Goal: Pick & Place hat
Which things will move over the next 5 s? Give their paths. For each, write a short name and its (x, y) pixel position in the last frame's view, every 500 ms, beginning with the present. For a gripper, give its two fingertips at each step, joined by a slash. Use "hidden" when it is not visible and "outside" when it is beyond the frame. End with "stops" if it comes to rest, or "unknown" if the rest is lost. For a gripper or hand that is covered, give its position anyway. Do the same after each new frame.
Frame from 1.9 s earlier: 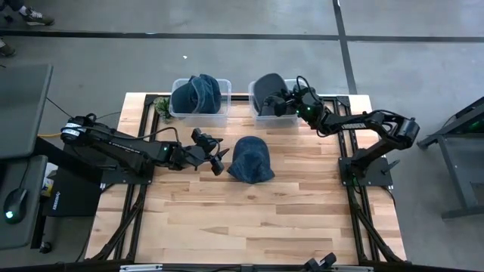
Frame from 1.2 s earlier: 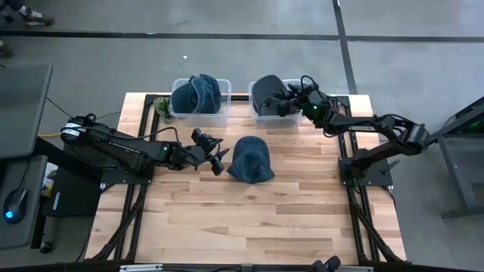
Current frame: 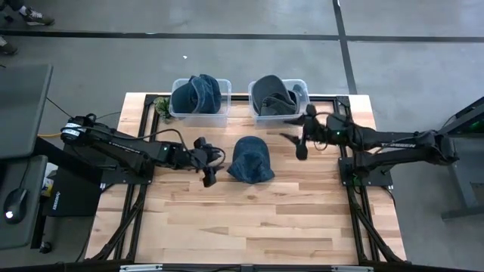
blue denim cap: (250, 161) (250, 161) (250, 161) (251, 161) (252, 160) (252, 159) (253, 159) (250, 157) (247, 153) (248, 149) (249, 149)
robot's left gripper: (221, 157)/(224, 167) (222, 165)/(222, 175) (228, 166)/(229, 176) (230, 163)/(233, 172) (230, 164)/(235, 171) (233, 168)/(233, 169) (238, 167)/(238, 167) (237, 162)/(237, 162) (240, 156)/(240, 156) (244, 153)/(244, 153) (249, 153)/(249, 153)
robot's right gripper: (280, 132)/(283, 121) (280, 154)/(280, 142) (281, 160)/(281, 148) (281, 164)/(282, 152) (277, 173)/(277, 161) (271, 174)/(272, 162) (270, 172)/(272, 161) (269, 172)/(271, 161) (264, 177)/(265, 167) (258, 177)/(261, 168) (257, 163)/(260, 153)

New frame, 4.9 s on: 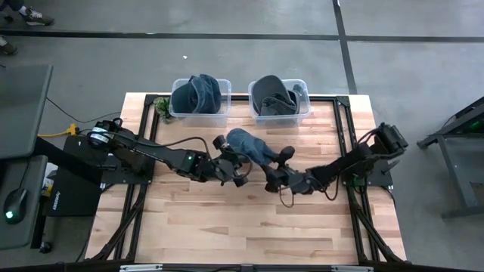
blue denim cap: (249, 148) (250, 154) (249, 157) (249, 158) (251, 159) (253, 159) (255, 158) (256, 156) (255, 154) (255, 152) (250, 148)
robot's left gripper: (248, 153)/(248, 153) (253, 158)/(253, 158) (253, 161)/(253, 161) (253, 162)/(254, 164) (245, 156)/(247, 165) (221, 141)/(225, 149) (220, 136)/(224, 143) (228, 134)/(230, 139) (228, 136)/(229, 140) (233, 139)/(234, 143) (235, 138)/(236, 142)
robot's right gripper: (259, 163)/(262, 154) (254, 156)/(257, 147) (252, 153)/(253, 147) (252, 151)/(252, 151) (253, 150)/(253, 150) (252, 151)/(252, 151) (260, 151)/(260, 151) (257, 149)/(257, 149) (257, 145)/(257, 145) (252, 136)/(252, 136) (249, 135)/(249, 135)

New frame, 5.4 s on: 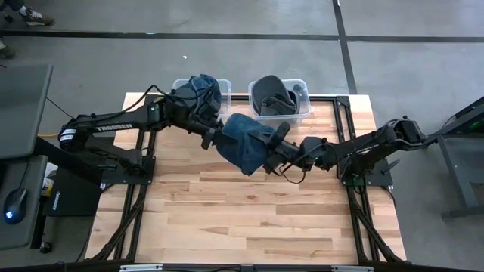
blue denim cap: (244, 143) (244, 142) (246, 135) (247, 130) (246, 129) (241, 119) (229, 101) (220, 89) (215, 83) (212, 81) (210, 84)
robot's left gripper: (237, 137)/(237, 142) (238, 135)/(238, 140) (238, 135)/(238, 135) (237, 135)/(237, 135) (235, 132)/(235, 132) (231, 125)/(231, 125) (218, 111)/(218, 111) (207, 95)/(207, 95) (209, 89)/(209, 89) (203, 90)/(203, 90) (207, 94)/(207, 94)
robot's right gripper: (249, 133)/(249, 133) (247, 133)/(247, 133) (246, 129)/(246, 129) (247, 130)/(249, 126) (255, 134)/(261, 124) (266, 125)/(273, 115) (277, 120)/(287, 112) (275, 126)/(284, 117) (275, 130)/(283, 121) (276, 131)/(285, 122) (276, 134)/(284, 125)

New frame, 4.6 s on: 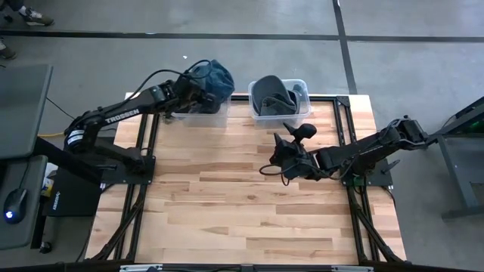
blue denim cap: (212, 82) (209, 85) (206, 88) stops
robot's left gripper: (204, 91)/(205, 91) (205, 93)/(206, 93) (203, 97)/(204, 97) (201, 97)/(208, 100) (193, 92)/(204, 97) (196, 99)/(205, 106) (201, 121)/(205, 127) (196, 136)/(197, 140) (195, 141)/(196, 145) (195, 147)/(196, 151) (192, 150)/(192, 154)
robot's right gripper: (276, 133)/(284, 123) (276, 134)/(284, 125) (275, 136)/(283, 126) (275, 137)/(282, 127) (274, 139)/(281, 129) (268, 143)/(275, 132) (279, 154)/(285, 142) (288, 164)/(294, 152) (290, 161)/(294, 150) (295, 152)/(297, 142) (297, 155)/(299, 144)

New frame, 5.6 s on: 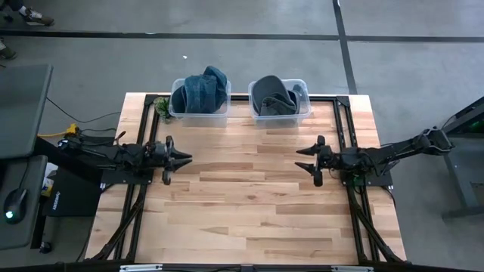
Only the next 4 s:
robot's left gripper: (192, 157)/(192, 161) (192, 167)/(191, 171) stops

